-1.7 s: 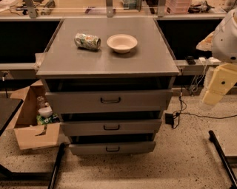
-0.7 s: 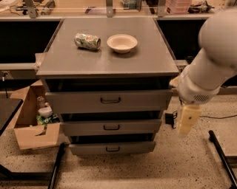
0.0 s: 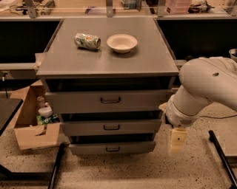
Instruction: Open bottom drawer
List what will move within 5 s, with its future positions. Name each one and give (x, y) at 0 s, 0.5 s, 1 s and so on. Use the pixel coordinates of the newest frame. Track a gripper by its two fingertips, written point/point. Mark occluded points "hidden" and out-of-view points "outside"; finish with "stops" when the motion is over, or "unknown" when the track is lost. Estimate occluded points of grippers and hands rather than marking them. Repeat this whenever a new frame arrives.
robot gripper with yellow fingers: (159, 107)/(172, 154) (154, 114)/(166, 159) (148, 121)/(160, 163) (143, 127)/(154, 167) (139, 132)/(148, 170) (136, 139)/(145, 174) (134, 142)/(142, 175) (135, 144)/(143, 176) (136, 144)/(143, 174) (135, 143)/(142, 171) (135, 141)/(141, 168)

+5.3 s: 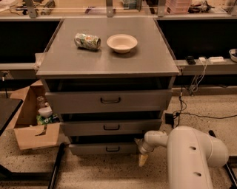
grey drawer with black handle: (112, 145) (112, 146) (112, 147) (112, 151) (113, 154) (113, 154) (113, 154) (113, 155) (113, 161) (113, 163) (113, 163)
robot gripper with yellow fingers: (134, 140)/(141, 166) (134, 139)/(138, 161) (133, 141)/(134, 154) (132, 147)/(135, 161) (130, 145)/(138, 171) (130, 144)/(137, 173) (128, 149)/(136, 178) (126, 159)/(130, 180) (124, 172)/(126, 181) (124, 176)/(126, 185) (123, 176)/(126, 185)

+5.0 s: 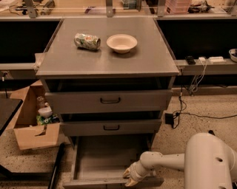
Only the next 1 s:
robot gripper with yellow fingers: (123, 176)/(126, 185) (123, 173)/(127, 186) (122, 164)/(133, 188)

